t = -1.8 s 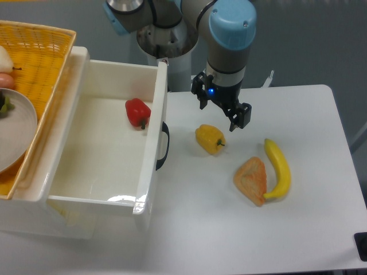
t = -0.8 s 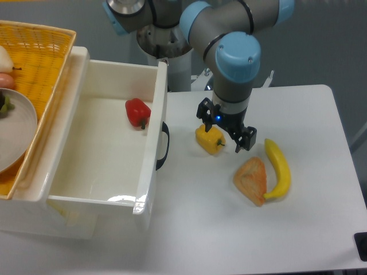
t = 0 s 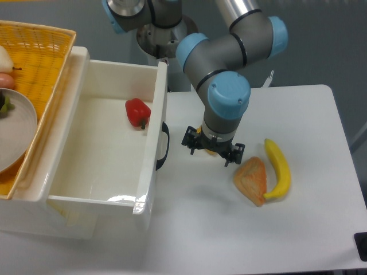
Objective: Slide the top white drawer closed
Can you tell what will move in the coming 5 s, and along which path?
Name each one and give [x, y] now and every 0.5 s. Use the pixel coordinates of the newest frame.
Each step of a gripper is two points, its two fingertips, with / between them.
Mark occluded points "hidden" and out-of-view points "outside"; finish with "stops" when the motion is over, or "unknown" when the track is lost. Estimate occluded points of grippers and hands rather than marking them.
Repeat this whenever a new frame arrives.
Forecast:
white drawer with black handle: [108, 140] [108, 140] [108, 140] [108, 140] [105, 141] [102, 142] [99, 142] [95, 141] [91, 141] [87, 140] [83, 139]
red bell pepper: [138, 113] [138, 113] [138, 113] [138, 113] [136, 114] [134, 115] [129, 115] [125, 114] [120, 113] [114, 112] [109, 111]
gripper: [226, 162]/[194, 151] [217, 169]/[187, 158] [213, 170]/[183, 159] [210, 171]/[180, 159] [208, 170]/[178, 159] [203, 169]/[173, 158] [198, 169]/[168, 157] [194, 167]/[165, 155] [187, 165]/[157, 152] [184, 165]/[154, 152] [178, 163]/[149, 150]

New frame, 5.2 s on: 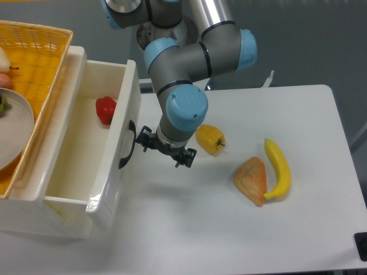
white drawer with black handle: [81, 139] [76, 139] [69, 138] [65, 137] [60, 137] [58, 137] [55, 136] stops
red bell pepper: [107, 111] [100, 109] [90, 108] [85, 107] [80, 107] [77, 106] [74, 105] hidden hidden hidden hidden
gripper: [176, 163]/[147, 149] [168, 164]/[139, 149] [159, 164]/[131, 148] [154, 164]/[126, 147] [148, 164]/[121, 147] [145, 163]/[118, 146] [142, 163]/[114, 145] [139, 163]/[112, 145] [138, 162]/[110, 143] [151, 162]/[123, 144] [185, 153]/[158, 133]

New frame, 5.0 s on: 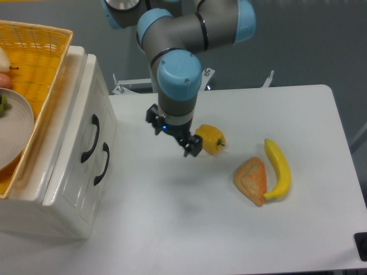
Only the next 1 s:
gripper: [185, 153]/[158, 133] [212, 145]/[185, 125] [241, 135]/[218, 112]

